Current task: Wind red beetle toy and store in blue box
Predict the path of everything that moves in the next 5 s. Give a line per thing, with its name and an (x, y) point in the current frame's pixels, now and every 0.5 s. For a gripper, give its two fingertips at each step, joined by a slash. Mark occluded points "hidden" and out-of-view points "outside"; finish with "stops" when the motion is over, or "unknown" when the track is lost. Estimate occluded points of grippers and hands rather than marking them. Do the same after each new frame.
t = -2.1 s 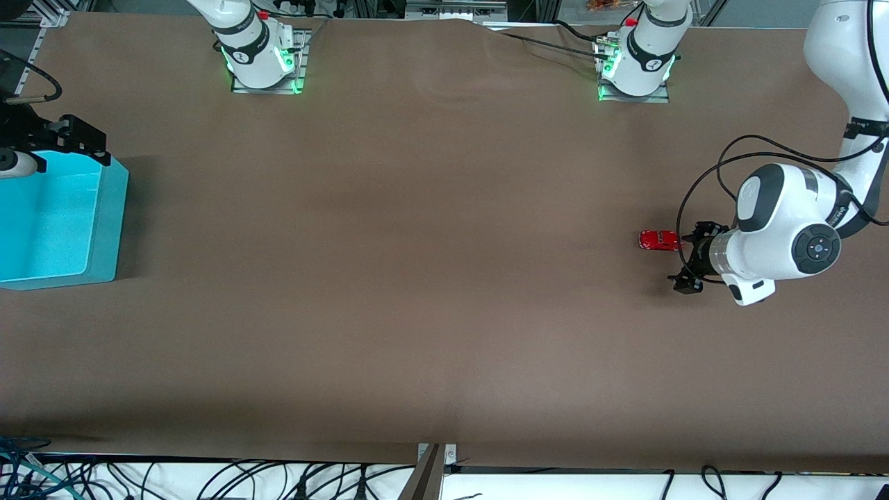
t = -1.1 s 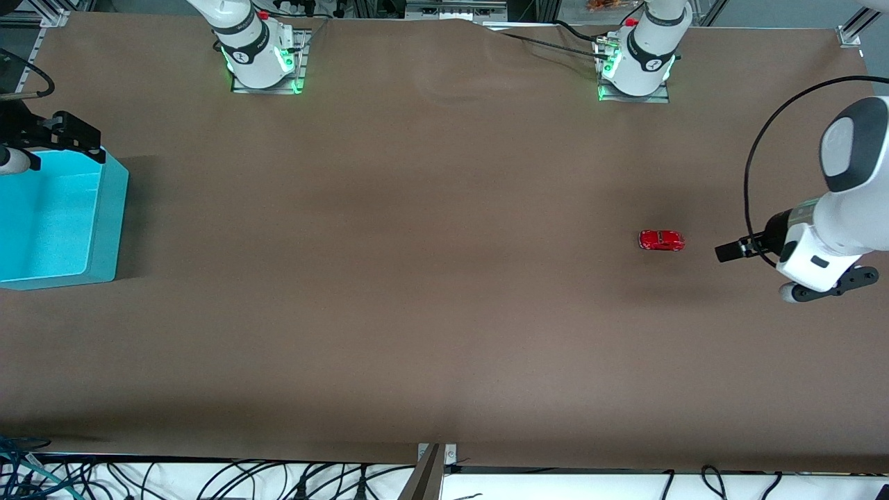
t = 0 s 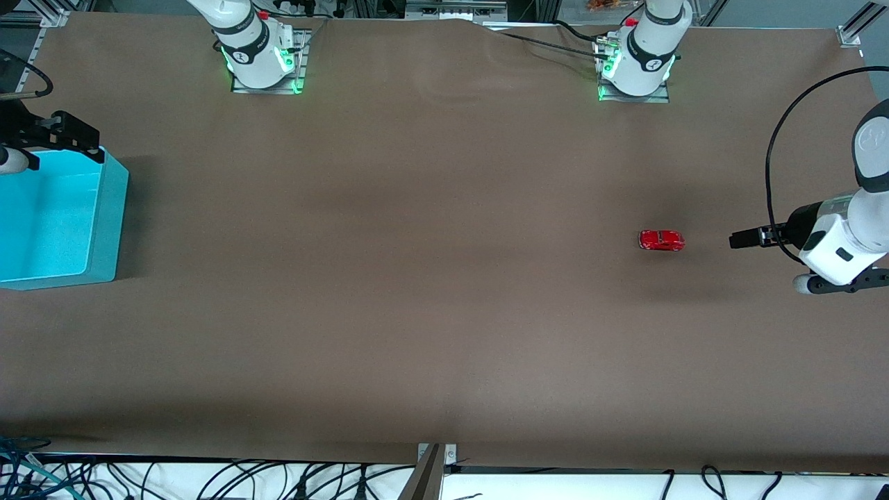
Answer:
red beetle toy car: (661, 240) (661, 240) (661, 240) (661, 240) (661, 240) (661, 240) (661, 240) (661, 240) (650, 242) (635, 244) (633, 244)
right gripper: (731, 244)/(732, 237) (724, 244)/(734, 237) (713, 242)/(740, 213) (701, 253)/(720, 214) (689, 262)/(696, 222) (679, 264)/(681, 224) (671, 260)/(671, 223) (672, 253)/(671, 229) (661, 254)/(660, 233) (646, 255)/(645, 234) (644, 256)/(642, 235)

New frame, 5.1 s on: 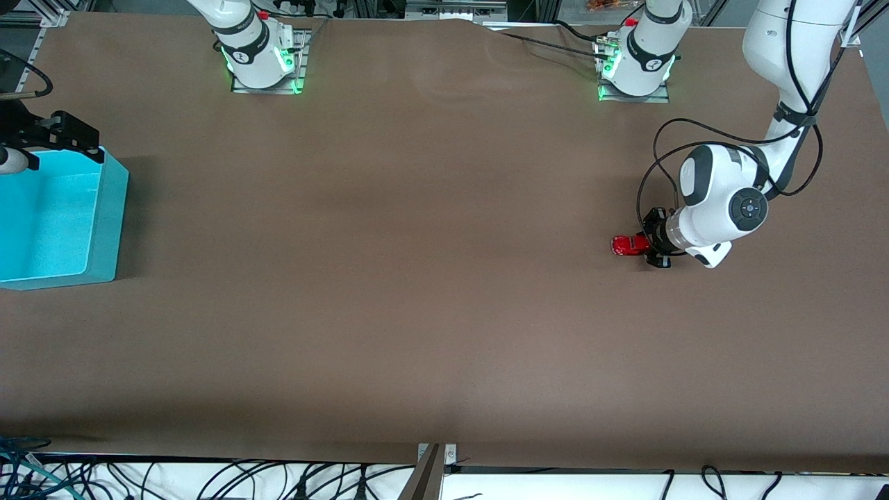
red beetle toy car: (633, 244) (645, 246) (662, 246) (680, 246) (694, 246) (699, 246) (680, 245) (630, 240) (447, 220) (267, 204) (173, 196)
right gripper: (645, 256)/(642, 235) (656, 257)/(654, 236) (673, 257)/(671, 236) (691, 257)/(689, 236) (705, 257)/(703, 236) (710, 258)/(709, 236) (710, 260)/(709, 235) stops

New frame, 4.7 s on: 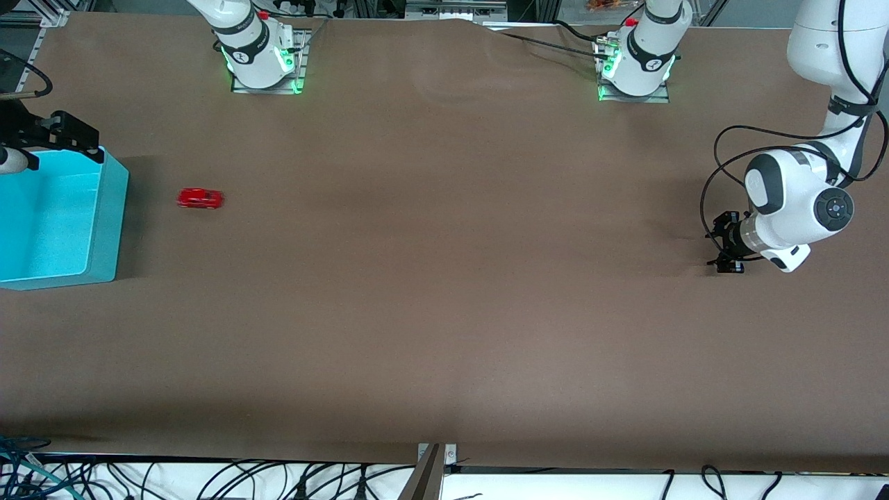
red beetle toy car: (200, 199) (154, 194) stops
left gripper: (103, 160)/(38, 168) (103, 160)/(38, 168) (103, 160)/(38, 168) (106, 162)/(40, 169) (105, 168)/(41, 167) (105, 173)/(52, 163) (108, 170)/(75, 161) (115, 180)/(105, 186) (118, 194)/(103, 204) (130, 197)/(116, 207) (139, 198)/(125, 207)
right gripper: (707, 264)/(707, 233) (708, 265)/(708, 235) (722, 271)/(725, 242) (746, 274)/(753, 240) (750, 280)/(765, 257) (760, 274)/(772, 264) (759, 263)/(759, 256) (761, 261)/(761, 251) (768, 258)/(772, 242) (759, 257)/(764, 239) (750, 256)/(755, 237)

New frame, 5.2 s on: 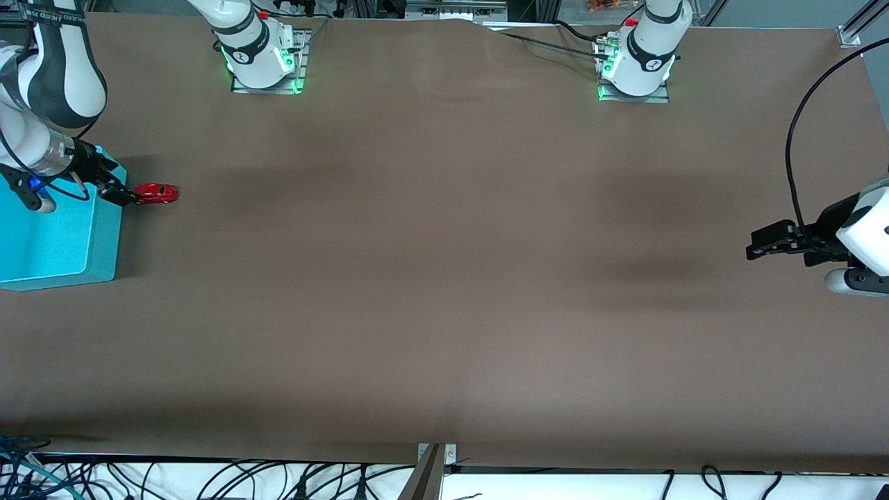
red beetle toy car: (154, 194) (154, 194) (154, 194) (154, 194) (154, 194) (155, 198) (156, 201) (159, 199) (164, 197) (160, 188) (148, 175)
left gripper: (140, 197)/(126, 206) (136, 189)/(131, 207) (140, 179)/(147, 214) (146, 181)/(156, 215) (148, 182)/(159, 216) (151, 188)/(160, 214) (151, 192)/(158, 210) (154, 191)/(162, 210) (157, 189)/(167, 208) (154, 181)/(165, 198) (143, 170)/(156, 185)

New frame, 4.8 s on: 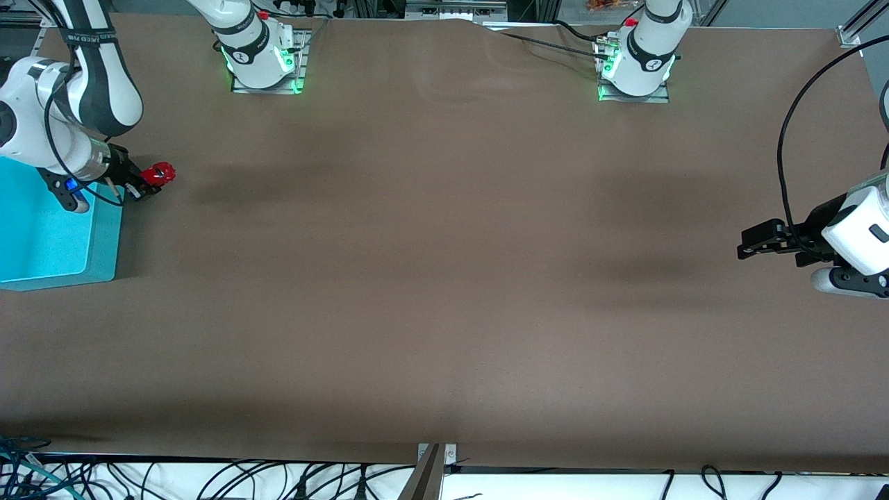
red beetle toy car: (154, 179) (139, 169) (104, 159) (71, 153) (47, 157) (40, 173) (50, 189) (60, 198) (67, 203) (69, 208) (71, 210)
left gripper: (149, 174)/(161, 189) (135, 165)/(149, 179) (105, 154)/(117, 168) (74, 148)/(86, 160) (53, 152)/(63, 163) (49, 166)/(55, 177) (61, 182)/(64, 194) (72, 192)/(73, 204) (78, 196)/(79, 208) (79, 200)/(81, 212) (84, 199)/(89, 211)

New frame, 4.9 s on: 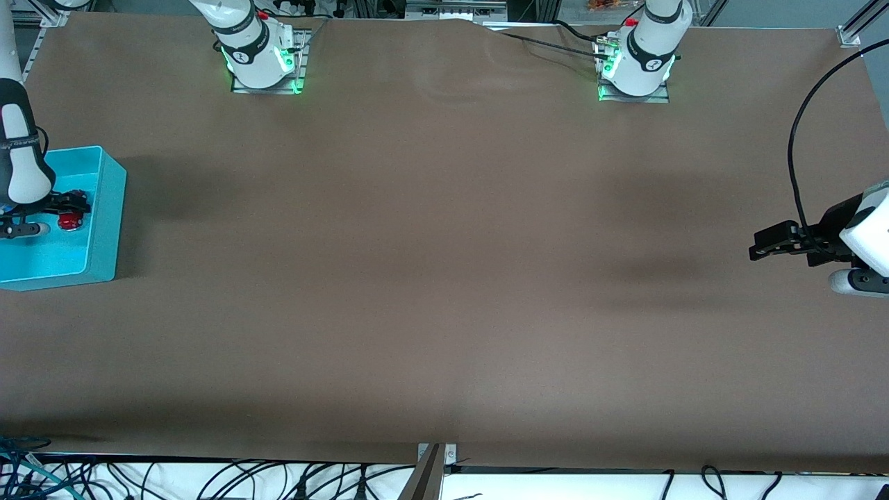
left gripper: (83, 199)/(89, 211) (85, 200)/(90, 212) (78, 194)/(84, 205) (65, 184)/(74, 195) (47, 170)/(59, 182) (31, 150)/(45, 164) (19, 125)/(35, 142) (19, 97)/(35, 117) (34, 95)/(67, 107) (53, 114)/(114, 111) (85, 115)/(147, 114)

